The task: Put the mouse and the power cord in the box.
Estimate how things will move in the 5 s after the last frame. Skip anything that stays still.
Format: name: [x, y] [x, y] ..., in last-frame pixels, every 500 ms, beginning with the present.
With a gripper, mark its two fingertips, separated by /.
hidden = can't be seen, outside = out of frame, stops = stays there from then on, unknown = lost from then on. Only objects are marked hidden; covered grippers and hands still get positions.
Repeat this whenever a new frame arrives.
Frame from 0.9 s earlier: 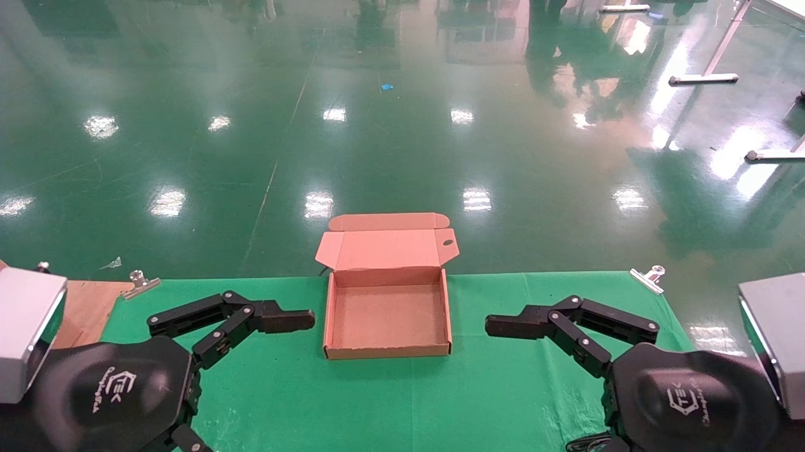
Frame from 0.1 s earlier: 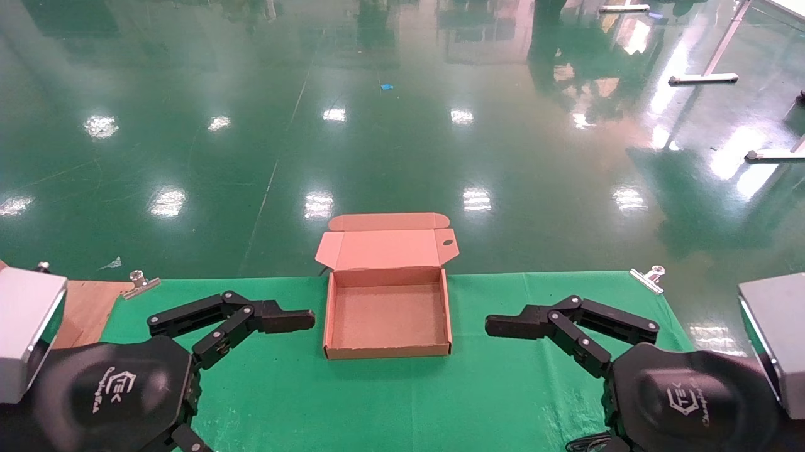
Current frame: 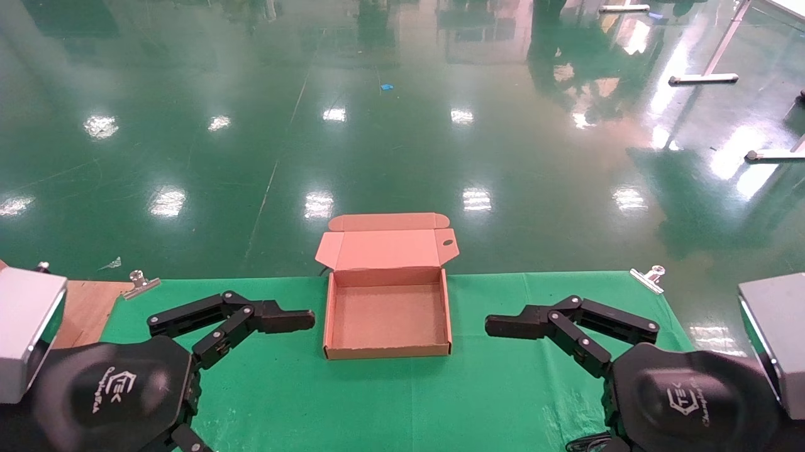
black wired mouse: [689, 443] [689, 443] [689, 443] [689, 443] [689, 443] [689, 443] [689, 443] [686, 439] [679, 432] [672, 425] [618, 386]
black bundled power cord: hidden hidden hidden hidden hidden hidden hidden hidden hidden [174, 437] [206, 392]
robot's left gripper: [299, 448]/[301, 334] outside/[297, 355] outside/[252, 411] outside/[192, 432] outside/[167, 440] outside/[153, 443] outside/[153, 443] outside/[153, 451] outside outside [188, 383]/[193, 371]
robot's right gripper: outside/[494, 359] outside/[487, 390] outside/[534, 449] outside/[597, 428] outside/[594, 435] outside/[591, 427] outside/[594, 426] outside/[593, 430] outside/[597, 439] [603, 436]/[599, 428] [564, 342]/[562, 337]

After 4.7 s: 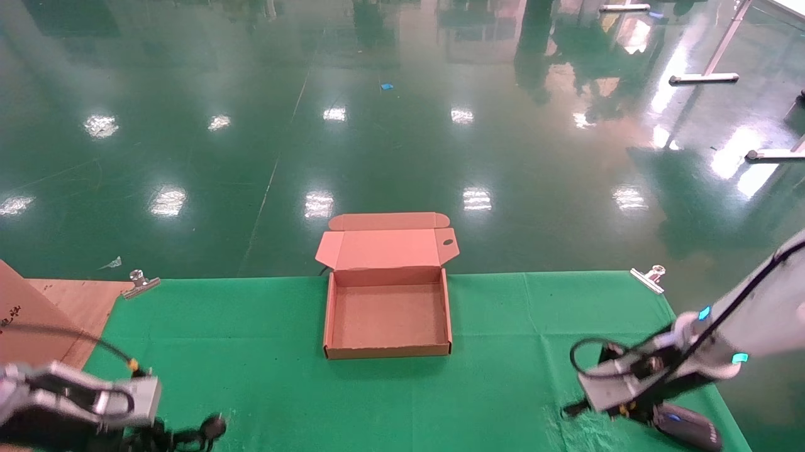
black wired mouse: [669, 422] [585, 362] [500, 302] [460, 279] [488, 310] [512, 315] [491, 309] [436, 293] [399, 303] [385, 318] [387, 323]
black bundled power cord: [174, 437] [228, 362] [282, 287] [335, 248] [385, 264] [395, 284] [390, 305] stops
robot's left gripper: [160, 451]/[164, 439] [217, 331]/[222, 319] [272, 247]/[277, 236] [327, 234]/[331, 225] [376, 263]/[378, 255] [387, 282]/[389, 273] [390, 283]/[393, 265] [366, 274]/[368, 238] [281, 294]/[278, 246] [258, 307]/[255, 259] [257, 308]/[253, 260]
robot's right gripper: [593, 409]/[590, 403] [537, 291]/[535, 286] [472, 234]/[470, 229] [461, 239]/[459, 234] [492, 269]/[490, 264] [501, 283]/[500, 279] [482, 278]/[480, 274] [436, 259]/[434, 254] [383, 263]/[381, 259] [385, 294]/[383, 290] [394, 303]/[393, 299]

